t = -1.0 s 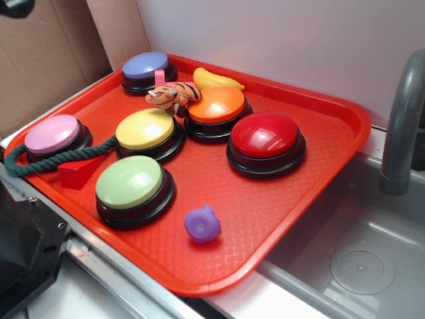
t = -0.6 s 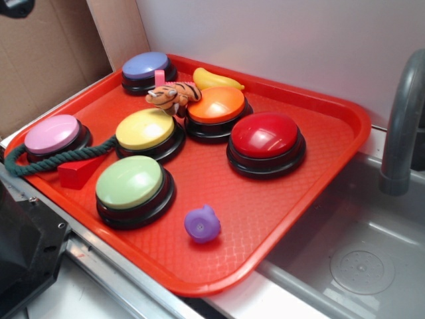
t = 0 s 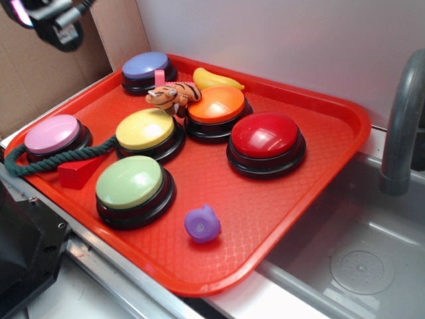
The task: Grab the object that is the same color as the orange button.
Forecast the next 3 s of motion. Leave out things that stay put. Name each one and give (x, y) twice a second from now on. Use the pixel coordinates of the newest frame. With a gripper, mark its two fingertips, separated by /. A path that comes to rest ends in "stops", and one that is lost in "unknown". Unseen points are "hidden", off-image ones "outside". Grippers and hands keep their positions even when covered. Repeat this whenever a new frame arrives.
orange plush tiger: (174, 98) (174, 98) (174, 98) (174, 98) (174, 98) (151, 69) (112, 33)
robot's right gripper: (42, 29)/(73, 45) (101, 51)/(130, 69) (142, 75)/(166, 93) (157, 104)/(180, 123) (161, 107)/(177, 120) (145, 84)/(161, 95) (94, 51)/(115, 60)

